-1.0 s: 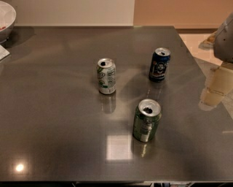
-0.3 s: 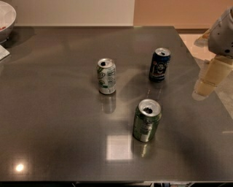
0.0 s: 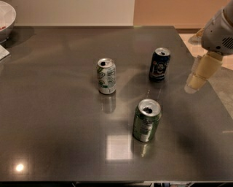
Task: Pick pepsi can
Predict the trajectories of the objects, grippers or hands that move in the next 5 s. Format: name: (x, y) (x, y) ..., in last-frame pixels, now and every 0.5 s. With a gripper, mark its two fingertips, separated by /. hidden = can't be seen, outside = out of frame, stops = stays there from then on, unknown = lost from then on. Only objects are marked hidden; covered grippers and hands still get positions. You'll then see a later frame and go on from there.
dark blue pepsi can: (159, 65) (159, 65) (159, 65) (159, 65) (159, 65) (159, 65) (160, 64) (157, 58) (154, 50) (153, 42) (153, 36)
robot gripper: (189, 90)/(190, 41) (179, 82)/(183, 39) (172, 76)/(177, 38) (167, 73)/(172, 40) (159, 72)/(164, 42) (156, 69)/(160, 47) (154, 67)/(158, 49) (151, 61)/(155, 43) (149, 52)/(152, 33) (148, 45)/(151, 24) (148, 39)/(151, 18)

